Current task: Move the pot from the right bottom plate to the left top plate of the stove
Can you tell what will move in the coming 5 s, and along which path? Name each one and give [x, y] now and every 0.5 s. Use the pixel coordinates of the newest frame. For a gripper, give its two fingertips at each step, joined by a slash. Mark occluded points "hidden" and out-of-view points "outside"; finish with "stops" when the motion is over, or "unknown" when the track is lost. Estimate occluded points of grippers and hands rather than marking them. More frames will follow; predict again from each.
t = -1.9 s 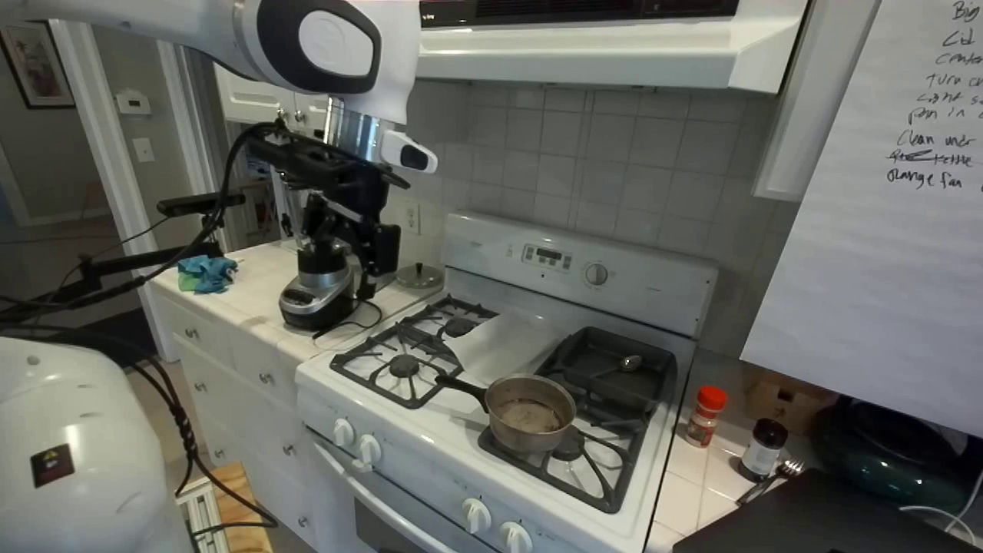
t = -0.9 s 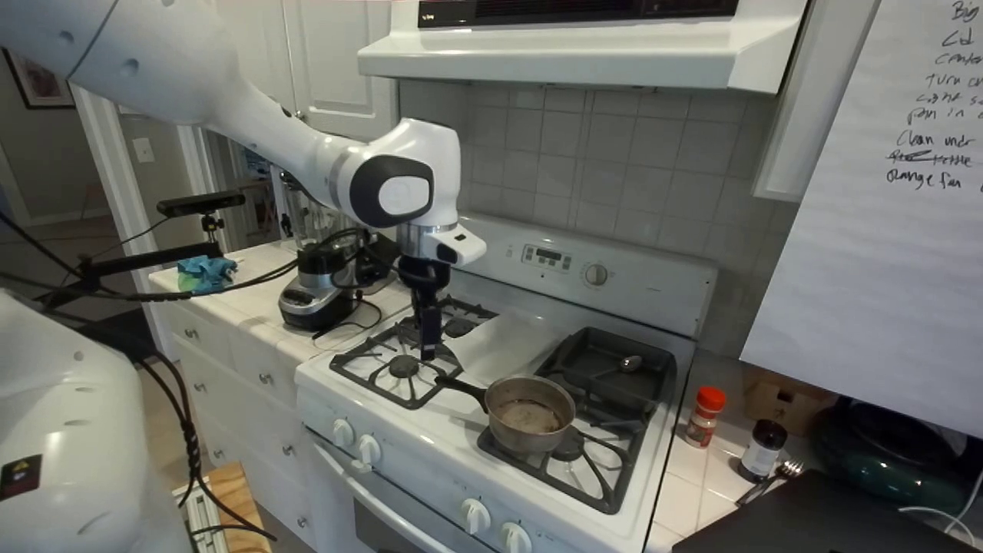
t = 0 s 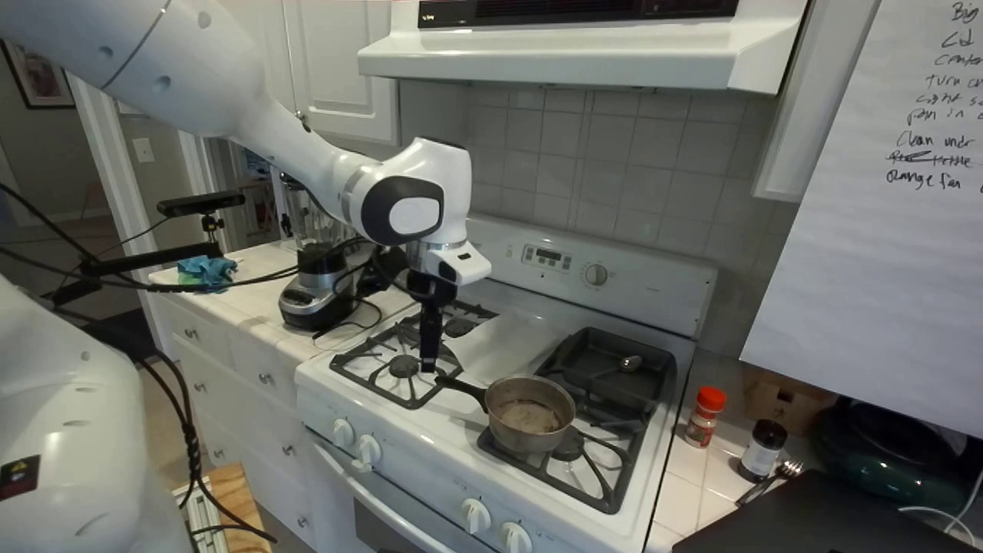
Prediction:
small metal pot with black handle: [524, 412] [524, 412] [524, 412] [524, 412] [524, 412] [524, 411] [517, 401] [493, 365] [471, 332] [464, 320] [457, 309]
gripper: [431, 371]/[433, 341] [439, 390]/[449, 358] [442, 405]/[458, 373] [450, 409]/[467, 378] [462, 409]/[473, 384] [469, 412]/[476, 392] [474, 404]/[476, 397] [459, 380]/[461, 373] [427, 342]/[425, 336] [430, 324]/[424, 320] [432, 322]/[424, 319]

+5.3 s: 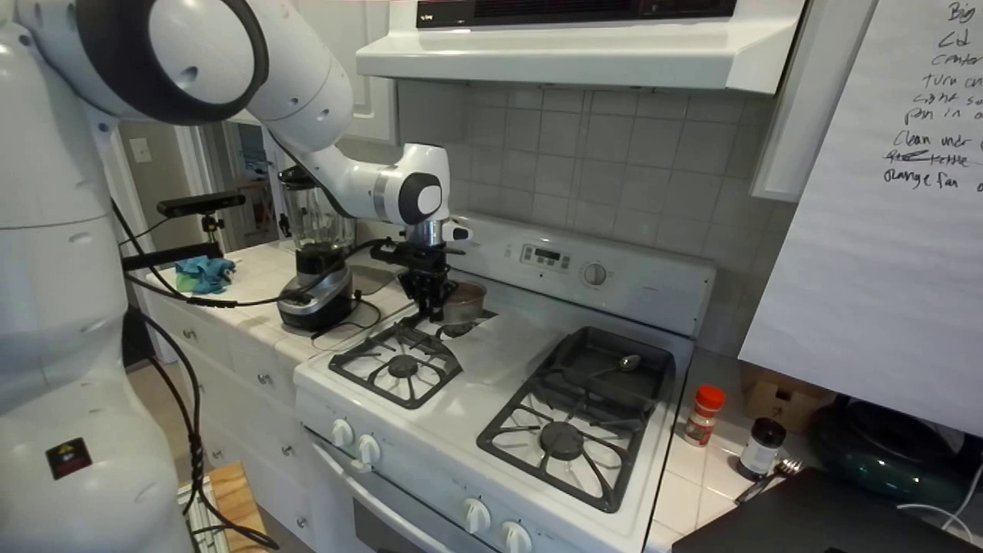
gripper: [435, 321]/[427, 319] [436, 323]/[427, 321] [435, 325]/[426, 323] [435, 321]/[427, 318] [440, 315]/[432, 313] [441, 321]/[433, 320] [442, 323]/[435, 321] [443, 326]/[435, 325] [446, 326]/[434, 324] [447, 301]/[420, 296] [435, 293]/[408, 282]

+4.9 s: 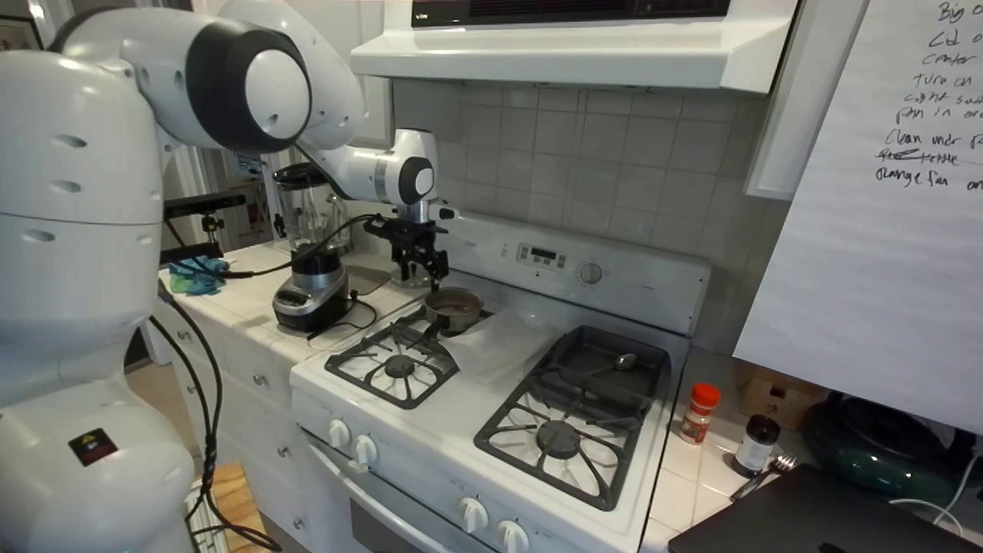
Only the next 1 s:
gripper: [436, 292]/[409, 281] [429, 292]/[399, 280] [419, 274]/[377, 270]

